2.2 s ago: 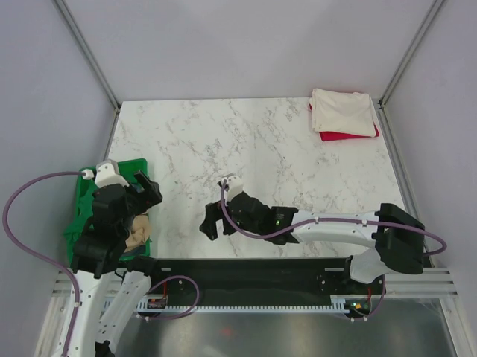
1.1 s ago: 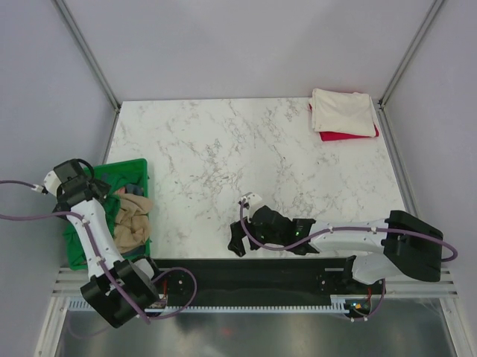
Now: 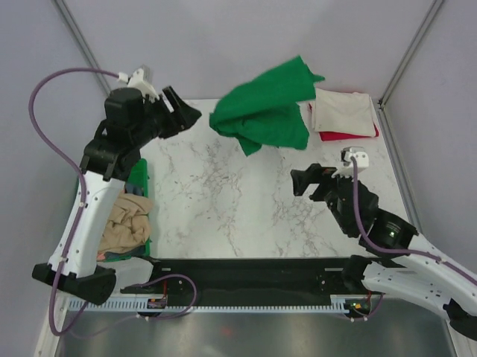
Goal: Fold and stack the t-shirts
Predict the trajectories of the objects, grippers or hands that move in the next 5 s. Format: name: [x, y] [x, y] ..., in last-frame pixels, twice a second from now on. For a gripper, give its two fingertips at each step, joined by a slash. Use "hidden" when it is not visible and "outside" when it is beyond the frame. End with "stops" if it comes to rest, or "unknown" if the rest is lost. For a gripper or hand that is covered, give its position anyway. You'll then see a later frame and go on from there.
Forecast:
green t-shirt: [267, 110] [282, 175] [282, 176] [282, 176] [282, 176] [276, 159] [266, 143] [266, 191] stops
robot's left gripper: [183, 118]/[200, 111] [178, 190]/[197, 184] [173, 192]/[193, 188] [171, 194]/[191, 190] [171, 195]/[191, 191] [169, 195]/[189, 190] [168, 194]/[188, 190] [182, 197]/[199, 193] [219, 174]/[234, 172] [241, 171]/[252, 171] [243, 175]/[247, 175]
robot's right gripper: [291, 171]/[318, 171] [285, 184]/[311, 183] [256, 215]/[270, 212] [254, 220]/[265, 219] [261, 215]/[265, 214] [236, 183]/[236, 183] [350, 84]/[350, 84] [326, 193]/[326, 193] [319, 194]/[319, 194] stops

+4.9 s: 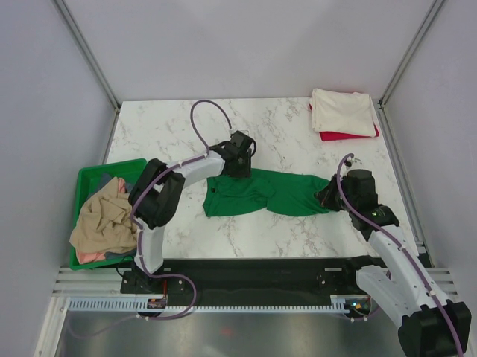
green t-shirt: [266, 191] [266, 191] [250, 177] [264, 185] [288, 202] [283, 203] [273, 200] [274, 190] [260, 190] [244, 193] [244, 193]
robot's left gripper: [241, 175]/[248, 175] [242, 171]/[242, 171] [209, 131]/[209, 131] [117, 121]/[117, 121] [76, 136]/[76, 136] [183, 71]/[183, 71] [184, 121]/[204, 122] [214, 177]/[231, 175] [198, 191]/[214, 187] [175, 190]/[194, 183] [172, 188]/[192, 186]
robot's right gripper: [316, 196]/[316, 196] [315, 197]/[315, 197] [327, 156]/[327, 156] [409, 126]/[409, 126] outside [348, 112]/[348, 112] [332, 141]/[356, 150] [296, 159]/[316, 166] [271, 177]/[290, 182] [252, 182]/[273, 184] [297, 156]/[316, 159]

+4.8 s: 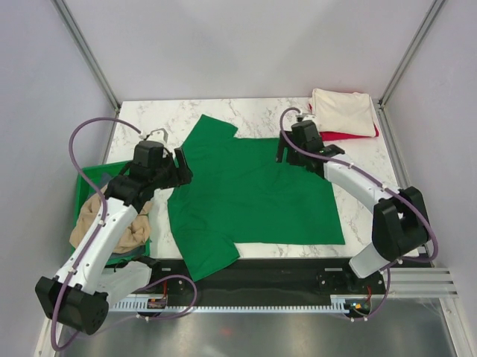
robot's left gripper: [171, 178]/[191, 174] [172, 189]/[191, 187] [173, 190]/[191, 188] [173, 190]/[192, 188] [174, 190]/[192, 188] [174, 191]/[192, 189] [186, 208]/[206, 210] [194, 266]/[213, 269] [193, 278]/[207, 279] [204, 278]/[204, 278] [197, 272]/[213, 273]
robot's right gripper: [279, 156]/[301, 158] [302, 163]/[315, 165] [303, 163]/[315, 165] [307, 168]/[313, 169] [312, 166]/[312, 166] [314, 127]/[328, 131] [308, 142]/[327, 147] [296, 173]/[314, 177] [294, 177]/[312, 181] [294, 181]/[312, 185] [293, 185]/[311, 189]

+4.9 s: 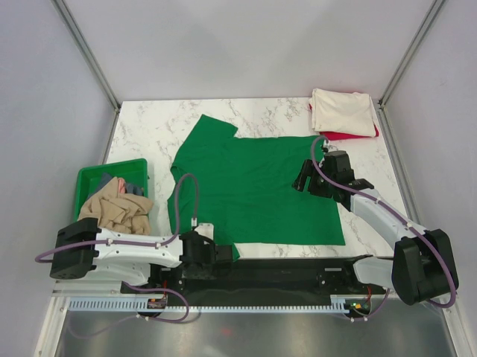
green t-shirt: [246, 192] [246, 192] [246, 191] [247, 191] [248, 190] [249, 188] [249, 188] [249, 188] [249, 188] [252, 185] [252, 180]
robot's left gripper: [194, 274]/[209, 274] [189, 268]/[208, 267] [188, 267]/[202, 265] [196, 265]/[196, 265] [204, 244]/[204, 244] [205, 232]/[205, 232] [209, 230]/[209, 230] [210, 231]/[210, 231] [209, 231]/[209, 231] [206, 216]/[206, 216] [199, 188]/[199, 188]
robot's right gripper: [293, 185]/[311, 189] [292, 185]/[310, 189] [292, 186]/[309, 190] [293, 187]/[311, 191] [331, 199]/[348, 214] [331, 217]/[345, 233] [322, 220]/[341, 236] [323, 229]/[336, 238] [321, 235]/[321, 235] [324, 227]/[324, 227] [318, 204]/[318, 204]

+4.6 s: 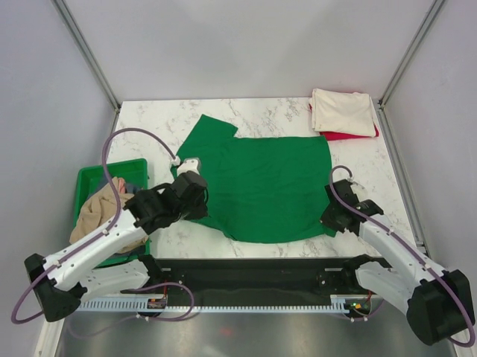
green t-shirt: [253, 184] [251, 179] [249, 174] [247, 171] stops
robot's left gripper: [205, 208]/[205, 208] [198, 179]/[198, 179] [196, 163]/[196, 163] [188, 144]/[199, 142] [173, 185]/[187, 184] [176, 194]/[189, 194] [177, 194]/[189, 193] [176, 193]/[189, 192] [176, 193]/[188, 192] [173, 193]/[186, 191] [171, 220]/[184, 212]
robot's right gripper: [323, 223]/[323, 223] [316, 196]/[316, 196] [318, 184]/[318, 184] [315, 165]/[333, 174] [295, 182]/[310, 187] [299, 183]/[311, 186] [309, 157]/[325, 160] [318, 170]/[325, 172] [317, 188]/[317, 189] [322, 165]/[339, 175] [324, 196]/[341, 209]

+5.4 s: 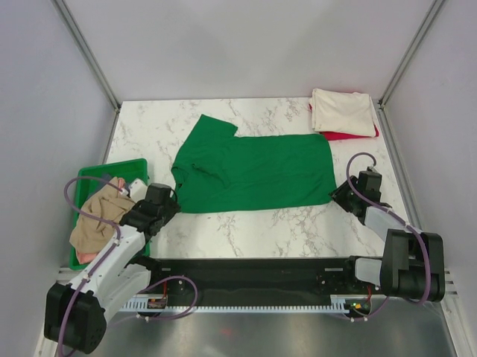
green t-shirt: [249, 170] [249, 170] [250, 170] [253, 168] [258, 177] [259, 186] [259, 186] [259, 186] [259, 186] [259, 186] [264, 189]
robot's left gripper: [163, 217]/[174, 205] [164, 217]/[173, 206] [170, 209]/[170, 208] [167, 200]/[167, 200] [175, 212]/[175, 212] [167, 203]/[175, 194] [198, 127]/[212, 122] [205, 128]/[218, 124] [214, 131]/[217, 130] [211, 124]/[211, 124] [221, 149]/[221, 149]
robot's right gripper: [329, 193]/[335, 199] [332, 198]/[332, 198] [333, 198]/[333, 198] [342, 200]/[342, 200] [351, 208]/[351, 208] [347, 198]/[357, 217] [346, 184]/[359, 200] [334, 188]/[347, 201] [332, 190]/[346, 204] [322, 178]/[337, 191] [336, 141]/[350, 150]

